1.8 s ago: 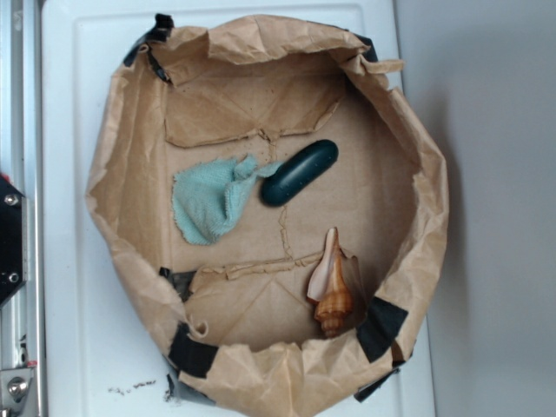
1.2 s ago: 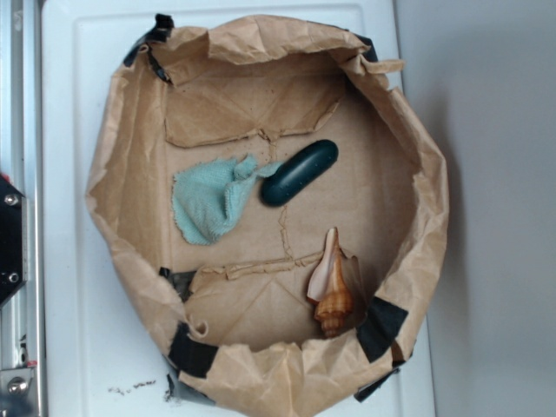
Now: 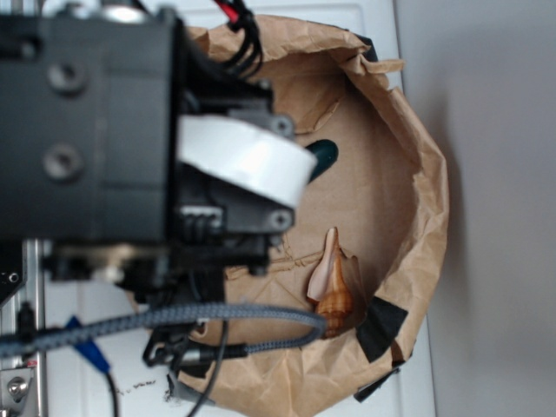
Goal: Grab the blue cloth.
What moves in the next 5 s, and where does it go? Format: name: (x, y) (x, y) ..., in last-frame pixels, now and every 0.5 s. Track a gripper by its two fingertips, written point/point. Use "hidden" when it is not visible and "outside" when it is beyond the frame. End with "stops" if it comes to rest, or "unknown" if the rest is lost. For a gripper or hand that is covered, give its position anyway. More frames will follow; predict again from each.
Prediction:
light blue cloth: hidden hidden (215, 198) (215, 198) (215, 198) (215, 198) (215, 198) (217, 199) (227, 205) (232, 208) (233, 208)
black robot gripper: (196, 297)/(196, 174) (197, 272)/(197, 156) (215, 239)/(215, 134) (246, 222)/(246, 124) (258, 221)/(258, 126) (249, 225)/(249, 130) (236, 241)/(236, 146) (237, 241)/(237, 161) (242, 222)/(240, 186) (242, 214)/(240, 196) (243, 213)/(240, 194)

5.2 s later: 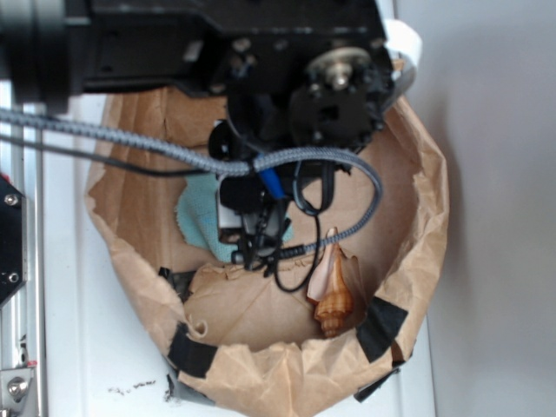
black robot gripper: (243, 212)/(241, 193) (266, 248)/(250, 151) (297, 259)/(270, 149) (314, 258)/(290, 160) (284, 247)/(272, 160) (265, 224)/(260, 190) (263, 215)/(260, 194) (266, 209)/(261, 178) (264, 229)/(259, 155) (277, 242)/(269, 163) (276, 225)/(270, 187)

